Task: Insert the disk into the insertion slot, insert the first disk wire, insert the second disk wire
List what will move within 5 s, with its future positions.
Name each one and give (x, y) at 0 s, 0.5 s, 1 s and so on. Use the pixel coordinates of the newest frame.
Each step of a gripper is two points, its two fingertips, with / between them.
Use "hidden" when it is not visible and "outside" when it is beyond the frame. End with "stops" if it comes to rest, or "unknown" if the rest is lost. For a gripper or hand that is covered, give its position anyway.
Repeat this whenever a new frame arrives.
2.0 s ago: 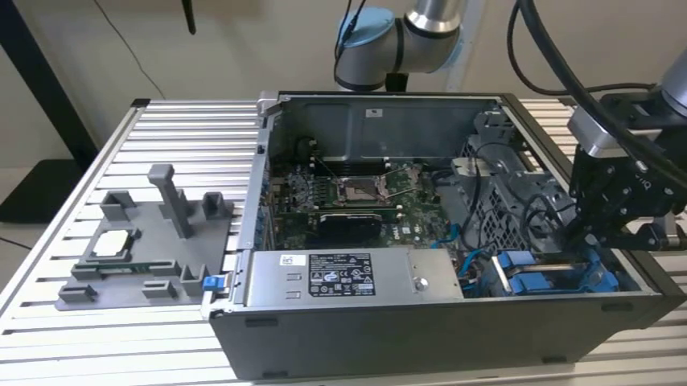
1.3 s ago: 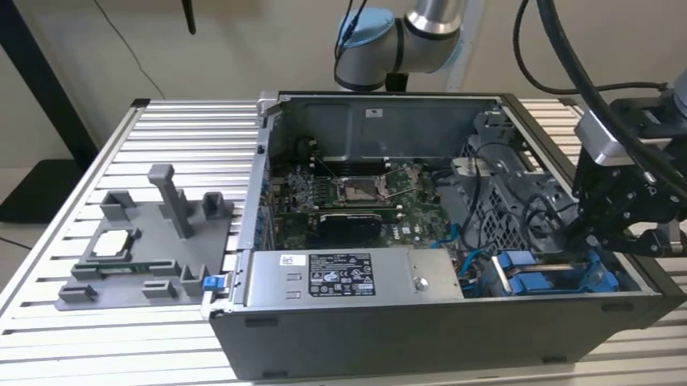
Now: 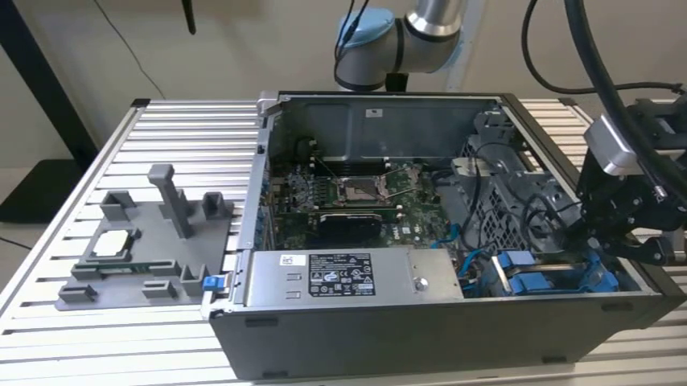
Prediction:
gripper: (575, 240)/(575, 240) (566, 201)/(602, 271) (567, 199)/(603, 270) (571, 212)/(594, 257) (577, 241)/(577, 241) (574, 247)/(574, 247) (576, 246)/(576, 246) (573, 247)/(573, 247) stops

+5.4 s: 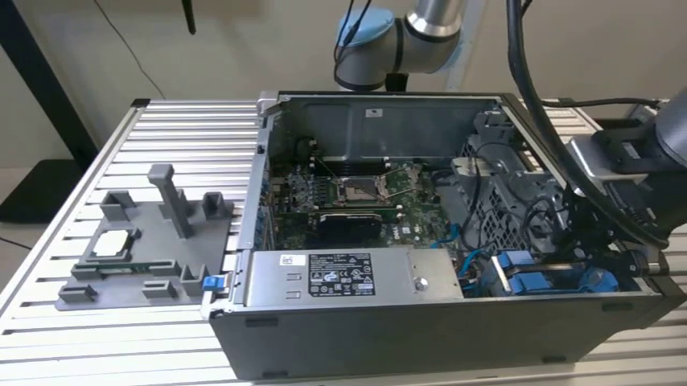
gripper: (564, 248)/(564, 248) (558, 206)/(591, 275) (567, 192)/(603, 262) (577, 177)/(616, 249) (581, 172)/(620, 244) (593, 171)/(634, 243) (607, 171)/(647, 242) (609, 172)/(649, 243) (607, 173)/(645, 244) (605, 174)/(641, 244) (603, 174)/(639, 245)

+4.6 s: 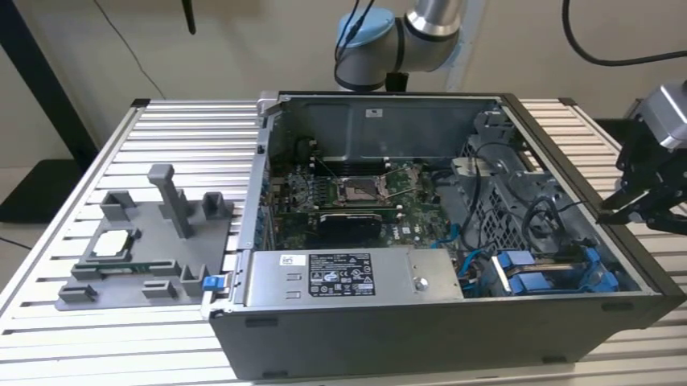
black disk wire with connector: (551, 214) (551, 214) (551, 214) (550, 211) (549, 207) (547, 205) (542, 201) (537, 196) (532, 192) (529, 189) (526, 192)
gripper: (604, 174)/(640, 244) (603, 174)/(639, 245) (601, 174)/(635, 244) (602, 186)/(622, 230) (604, 210)/(604, 210) (601, 208)/(601, 208) (592, 205)/(592, 205) (582, 200)/(582, 200) (580, 192)/(580, 192) (575, 188)/(575, 188) (567, 195)/(567, 195)

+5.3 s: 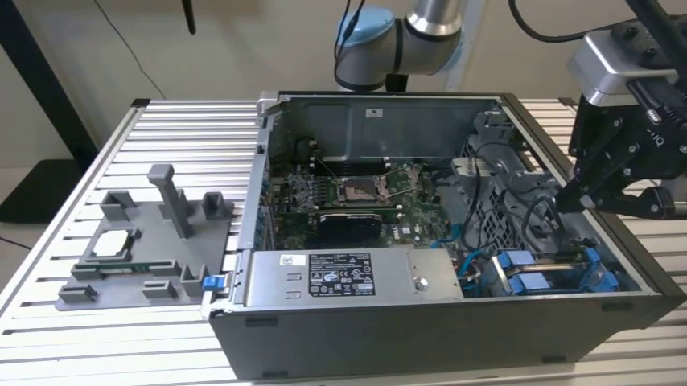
black disk wire with connector: (525, 194) (526, 201) (526, 205) (527, 207) stops
gripper: (568, 203)/(568, 203) (572, 216)/(572, 216) (575, 223)/(575, 223) (576, 224)/(576, 224) (578, 231)/(578, 231) stops

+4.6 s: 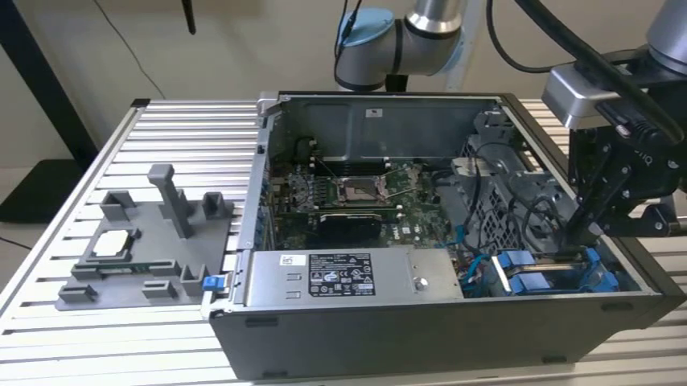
gripper: (579, 234)/(579, 234) (579, 234)/(579, 234) (577, 234)/(577, 234) (569, 232)/(569, 232) (561, 233)/(561, 233) (561, 233)/(561, 233) (559, 236)/(559, 236) stops

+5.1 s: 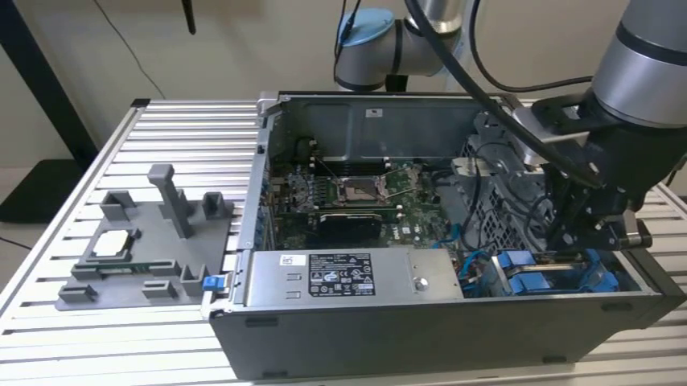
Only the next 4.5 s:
gripper: (558, 241)/(558, 241) (556, 243)/(556, 243) (556, 244)/(556, 244) (556, 244)/(556, 244) (556, 244)/(556, 244) (555, 246)/(555, 246) (540, 212)/(576, 276) (547, 201)/(585, 266) (555, 188)/(596, 253) (558, 183)/(600, 249)

